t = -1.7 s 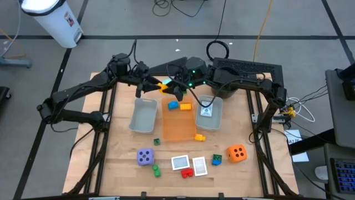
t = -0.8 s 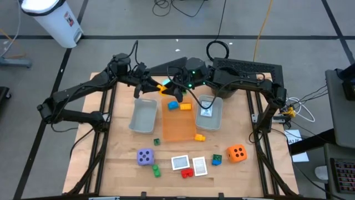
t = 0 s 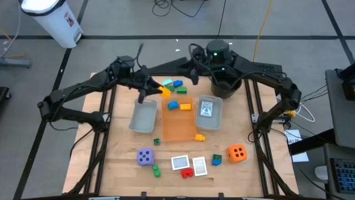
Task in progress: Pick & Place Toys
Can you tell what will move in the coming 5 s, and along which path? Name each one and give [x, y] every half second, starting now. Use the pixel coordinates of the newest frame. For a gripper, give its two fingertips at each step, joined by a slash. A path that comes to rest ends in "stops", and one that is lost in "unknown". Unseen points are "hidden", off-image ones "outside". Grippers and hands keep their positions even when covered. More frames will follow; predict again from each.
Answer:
small yellow toy brick: [165, 92] [173, 106] [169, 110] [166, 108] [165, 107] hidden hidden hidden [163, 106] stops
robot's left gripper: [164, 89]/[163, 92] [173, 103]/[174, 106] [170, 107]/[171, 110] [167, 105]/[168, 108] [165, 102]/[166, 105] [165, 105]/[166, 108] [166, 104]/[166, 108] [165, 102]/[168, 109] [174, 93]/[177, 100] [178, 68]/[179, 74] [179, 77]/[180, 82]
robot's right gripper: [177, 73]/[179, 67] [191, 91]/[192, 86] [200, 107]/[198, 103] [199, 101]/[198, 97] stops

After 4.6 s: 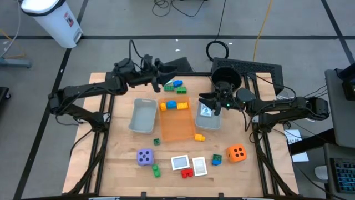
robot's left gripper: [178, 67]/[178, 73] [180, 80]/[181, 85] [181, 83]/[182, 89] [177, 75]/[179, 79] [173, 72]/[176, 77] [169, 73]/[171, 77] [173, 76]/[176, 81] [171, 66]/[175, 73] [174, 66]/[177, 73] [174, 71]/[177, 78] [176, 76]/[178, 83]
robot's right gripper: [199, 99]/[199, 95] [199, 99]/[199, 95] [199, 99]/[199, 95] [199, 99]/[199, 95] [199, 99]/[199, 95] [199, 99]/[199, 95] [199, 99]/[199, 94] [199, 99]/[199, 94] [202, 93]/[201, 89] [196, 93]/[197, 88] [196, 93]/[198, 88]

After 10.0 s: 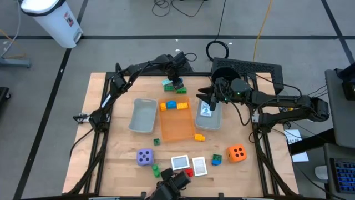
blue toy brick: [178, 81] [182, 78] [183, 72] [181, 74] [183, 88] [187, 96] [189, 103] [189, 104] [187, 104] [181, 107] [175, 109]
robot's left gripper: [175, 81]/[177, 84] [178, 78]/[180, 81] [180, 69]/[181, 72] [176, 70]/[177, 74] [181, 90]/[181, 94] [186, 103]/[186, 106] [187, 102]/[187, 106] [187, 103]/[187, 107] [185, 101]/[186, 108] [172, 73]/[173, 80] [165, 59]/[164, 68]
robot's right gripper: [196, 95]/[198, 90] [196, 94]/[198, 90] [197, 89]/[198, 84] [197, 88]/[198, 84] [198, 98]/[199, 93] [193, 102]/[193, 98] [190, 106]/[189, 102] [190, 105]/[189, 102] [190, 104]/[189, 101] [189, 106]/[189, 103] [175, 107]/[176, 104]

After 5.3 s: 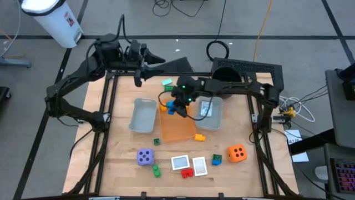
small yellow toy brick: [163, 106] [163, 106] [163, 106] [163, 106] [163, 106] [164, 106] [166, 106] [166, 106] [166, 106] [168, 104] [170, 103]
blue toy brick: [171, 110] [174, 112] [177, 114] hidden hidden [187, 109] [186, 108] [187, 107] [189, 104] [190, 107] [191, 110]
robot's right gripper: [171, 110]/[171, 107] [166, 114]/[166, 110] [167, 115]/[168, 111] [180, 116]/[180, 113] [182, 112]/[183, 108] [186, 111]/[186, 107] [184, 110]/[185, 106] [186, 109]/[187, 105] [187, 107]/[187, 103] [187, 110]/[187, 106] [189, 112]/[190, 108]

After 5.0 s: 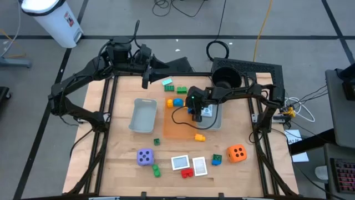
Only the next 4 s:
robot's left gripper: [169, 66]/[169, 75] [169, 66]/[169, 75] [169, 66]/[169, 75] [169, 65]/[169, 74] [154, 58]/[154, 66] [151, 82]/[151, 90] [161, 119]/[164, 125] [148, 141]/[152, 148] [140, 153]/[147, 158]
robot's right gripper: [189, 112]/[190, 108] [189, 112]/[189, 108] [189, 113]/[189, 107] [188, 108]/[189, 102] [186, 96]/[188, 90] [192, 104]/[193, 98] [199, 125]/[199, 120] [202, 135]/[201, 130] [203, 131]/[201, 127]

